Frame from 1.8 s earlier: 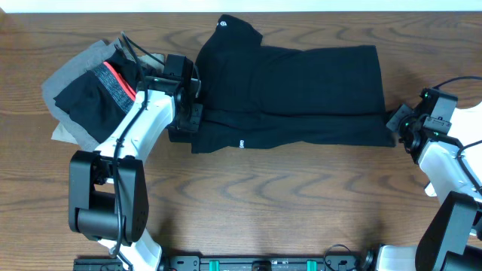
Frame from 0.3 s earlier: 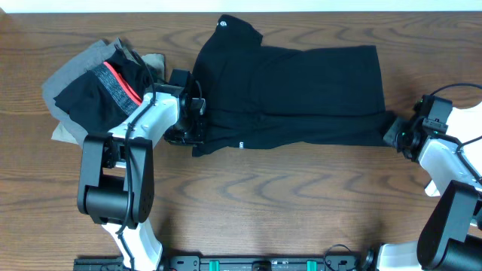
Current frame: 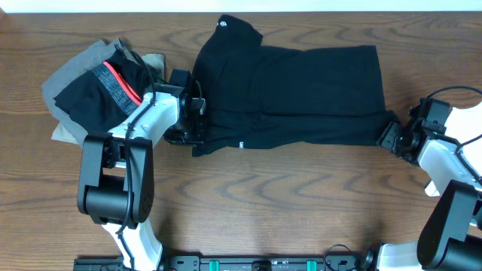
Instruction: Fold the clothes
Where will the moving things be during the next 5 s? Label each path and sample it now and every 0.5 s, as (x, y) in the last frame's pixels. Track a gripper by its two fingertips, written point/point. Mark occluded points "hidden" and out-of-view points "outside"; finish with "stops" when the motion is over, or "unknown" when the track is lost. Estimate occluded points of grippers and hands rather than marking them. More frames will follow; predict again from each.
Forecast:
black t-shirt: (283, 93) (283, 93) (287, 103) (288, 110) (288, 110) (288, 110) (288, 110) (288, 110) (287, 111) (287, 115) (288, 120)
robot's left gripper: (198, 144)/(199, 144) (198, 144)/(199, 144) (196, 154)/(196, 154) (185, 154)/(197, 155) (186, 94)/(212, 97) (207, 34)/(233, 37) (212, 31)/(234, 33) (214, 39)/(231, 40) (224, 48)/(225, 48) (224, 51)/(225, 51) (213, 94)/(213, 94)
robot's right gripper: (385, 136)/(404, 147) (390, 139)/(390, 139) (417, 138)/(417, 138) (418, 135)/(434, 144) (395, 111)/(410, 119) (376, 89)/(391, 96) (359, 100)/(375, 105) (361, 101)/(376, 105) (363, 101)/(377, 105) (368, 92)/(384, 97) (371, 87)/(392, 92)

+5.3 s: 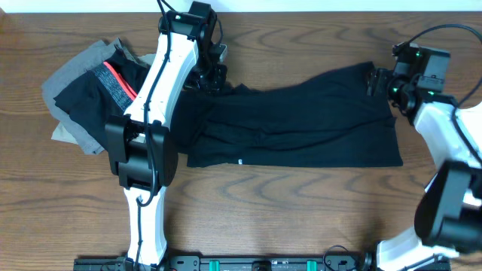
black t-shirt: (288, 123) (288, 123) (288, 123) (288, 123) (289, 124) (285, 132) (285, 133) (285, 133) (285, 133) (288, 133) (294, 133)
robot's left gripper: (213, 93)/(214, 93) (214, 89)/(214, 89) (214, 88)/(214, 89) (214, 88)/(214, 89) (210, 101)/(211, 101) (205, 116)/(206, 116) (190, 119)/(215, 123) (187, 108)/(213, 111) (182, 108)/(208, 110) stops
robot's right gripper: (366, 75)/(387, 78) (362, 72)/(379, 78) (368, 70)/(378, 75) (371, 71)/(371, 71) (402, 76)/(402, 76) (398, 100)/(398, 100) (389, 101)/(409, 107) (402, 111)/(424, 121) (382, 122)/(396, 128) (380, 126)/(390, 132) (395, 129)/(395, 129)

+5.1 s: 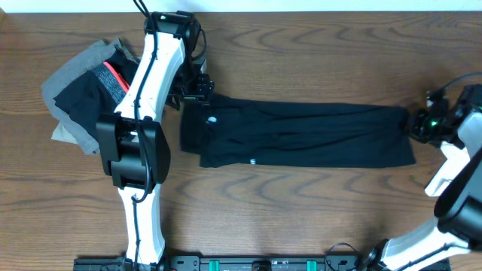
black t-shirt: (295, 133) (301, 130) (281, 131) (276, 132) stops
robot's left gripper: (181, 108)/(207, 110) (153, 96)/(181, 94) (146, 87)/(176, 84) (146, 86)/(176, 84) (146, 83)/(176, 81) (146, 82)/(177, 80) (145, 83)/(177, 81) (145, 83)/(177, 80) (145, 83)/(178, 80) (145, 85)/(178, 82) (159, 96)/(190, 92)
robot's right gripper: (405, 126)/(405, 126) (398, 96)/(398, 96) (308, 114)/(308, 114) (274, 127)/(286, 125) (332, 117)/(332, 117) (282, 160)/(282, 160) (297, 132)/(297, 132) (304, 143)/(304, 143) (287, 146)/(287, 146) (300, 119)/(300, 119) (273, 113)/(273, 113)

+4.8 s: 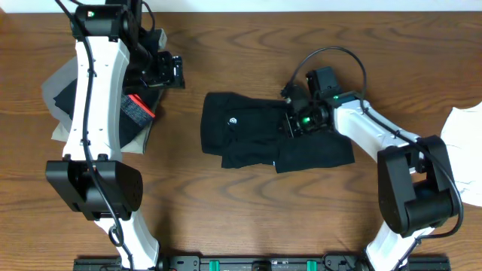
black t-shirt: (276, 132) (276, 132) (277, 132) (280, 133) (278, 134) (256, 135) (255, 137) (255, 137) (254, 136) (253, 133) (252, 130)
robot's left gripper: (153, 91)/(185, 87) (179, 114)/(212, 110) (204, 125)/(232, 125) (223, 130)/(249, 130) (233, 138)/(234, 138) (217, 112)/(218, 112) (179, 124)/(213, 125) (180, 138)/(211, 136) (199, 137)/(226, 136) (217, 140)/(218, 140) (203, 111)/(204, 111)
robot's right gripper: (277, 129)/(277, 129) (298, 99)/(304, 96) (316, 98)/(324, 96) stops

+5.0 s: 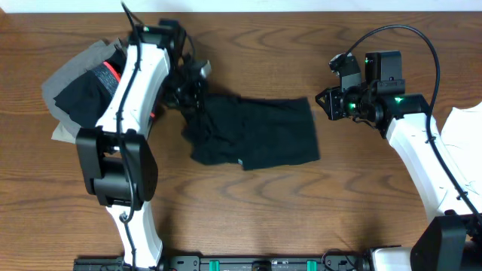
black t-shirt: (252, 130) (255, 126) (270, 129) (276, 130) (276, 130) (280, 129) (279, 129) (276, 129) (276, 129) (277, 128) (289, 126)
robot's left gripper: (203, 111)/(204, 111) (251, 114)/(252, 115) (286, 119)/(287, 120) (291, 132)/(292, 132) (296, 120)/(297, 120) (319, 123)/(319, 123) (311, 115)/(337, 122) (276, 105)/(308, 113) (228, 98)/(260, 102) stops
robot's right gripper: (317, 98)/(322, 97) (318, 98)/(325, 97) (329, 105)/(337, 106) (331, 121)/(331, 121) (313, 127)/(313, 127) (310, 126)/(310, 126) (310, 126)/(310, 126) (324, 129)/(327, 130) (308, 126)/(319, 126) (310, 125)/(310, 125) (332, 114)/(332, 114)

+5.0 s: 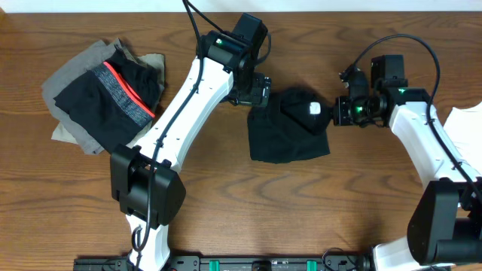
black t-shirt: (289, 126) (294, 126) (298, 126) (298, 126) (300, 126) (301, 126) (302, 126) (302, 126) (302, 126) (304, 128) (291, 127)
robot's left gripper: (231, 96)/(263, 101) (230, 105)/(261, 109) (250, 104)/(251, 104) (250, 103)/(251, 103) (248, 104)/(253, 105) (237, 102)/(264, 106) (236, 101)/(266, 106) (253, 104)/(283, 107) (266, 117)/(293, 116) (281, 123)/(293, 122) (257, 122)/(281, 113)
robot's right gripper: (332, 114)/(332, 114) (339, 121)/(346, 122) (333, 99)/(333, 99) (305, 112)/(305, 112) (320, 109)/(320, 109) (297, 117)/(297, 117) (320, 122)/(320, 122) (317, 116)/(321, 117) (327, 103)/(339, 103) stops

